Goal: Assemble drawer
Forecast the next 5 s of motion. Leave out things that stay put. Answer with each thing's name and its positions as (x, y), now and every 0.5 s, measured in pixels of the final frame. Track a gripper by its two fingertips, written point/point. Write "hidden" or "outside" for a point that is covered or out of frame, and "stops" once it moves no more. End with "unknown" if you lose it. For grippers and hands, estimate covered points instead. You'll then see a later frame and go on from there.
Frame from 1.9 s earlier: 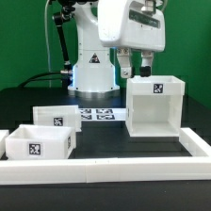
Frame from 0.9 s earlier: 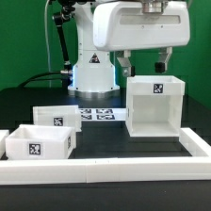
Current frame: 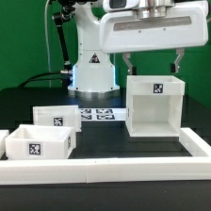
large white drawer housing: (155, 106) (155, 106) (155, 106) (155, 106) (155, 106) (155, 106) (154, 106) (150, 111) (145, 118) (140, 125) (139, 124)
gripper: (137, 74)/(171, 72) (153, 73)/(185, 71) (163, 77)/(193, 75) (165, 85)/(194, 84) (167, 87)/(186, 86) (176, 87)/(178, 87) (176, 87)/(177, 87) (167, 90)/(168, 90) (167, 97)/(168, 97) (169, 103)/(171, 103) (171, 102)/(173, 102)

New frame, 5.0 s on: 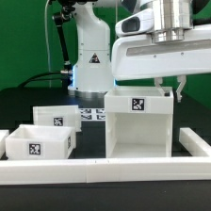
large white drawer housing: (139, 124) (145, 121) (152, 121) (156, 121) (165, 123) (173, 126) (175, 126) stops
gripper: (171, 102)/(173, 102) (173, 100)/(175, 100) (176, 98)/(178, 97) (172, 99)/(174, 99) (188, 110)/(189, 111) (187, 111)/(193, 112) (176, 98)/(198, 96) (166, 80)/(199, 77) (151, 82)/(190, 78) (133, 85)/(171, 79) (80, 96)/(117, 91)

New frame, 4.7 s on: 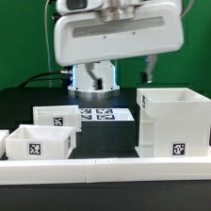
white drawer with round knob: (41, 144) (41, 144) (41, 144) (41, 144) (41, 144) (41, 144) (41, 144) (41, 144) (41, 144) (44, 143) (52, 144)
gripper: (103, 88)/(142, 83) (81, 96)/(119, 91) (62, 104)/(99, 102) (51, 118)/(87, 117) (47, 135)/(83, 134) (49, 148)/(84, 148) (54, 147)/(87, 148) (66, 148)/(75, 148) (69, 148)/(71, 148) (71, 144)/(73, 144) (70, 144)/(72, 144)

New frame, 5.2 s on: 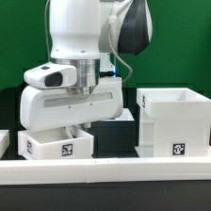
white drawer with round knob: (56, 145) (65, 146) (76, 147) (86, 147) (103, 148) (107, 149) (109, 148) (111, 147) (114, 146) (124, 146) (126, 146)
gripper: (73, 145)/(75, 145) (75, 145)/(76, 145) (74, 144)/(75, 143) (78, 143)/(78, 143) (92, 144)/(92, 143) (94, 145)/(94, 144) (99, 143)/(99, 142) (99, 144)/(99, 143) (102, 144)/(102, 143) (111, 144)/(111, 143) (112, 144)/(112, 143)

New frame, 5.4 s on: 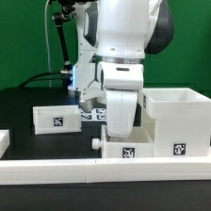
white drawer with round knob: (127, 146) (129, 146) (126, 147) (132, 147) (132, 147) stops
gripper: (113, 144)/(113, 143) (115, 144)/(115, 143) (112, 143)/(112, 142) (118, 144)/(117, 143) (118, 144)/(118, 144) (116, 142)/(116, 134) (101, 131)/(102, 120) (87, 132)/(89, 120) (78, 148)/(80, 134) (89, 156)/(90, 140) (87, 155)/(91, 140)

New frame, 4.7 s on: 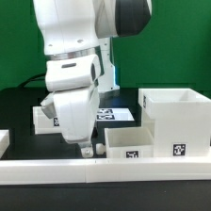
white drawer with round knob: (131, 148) (131, 148) (133, 148) (143, 148) (147, 147) (150, 147) (150, 147) (153, 147) (164, 146) stops
gripper: (89, 154)/(92, 139) (90, 155)/(92, 141) (100, 156)/(99, 142) (114, 156)/(112, 142) (117, 156)/(114, 143) (128, 157)/(121, 142) (128, 156)/(121, 141) (130, 156)/(123, 141) (141, 157)/(134, 141) (110, 156)/(105, 140) (82, 144)/(81, 131)

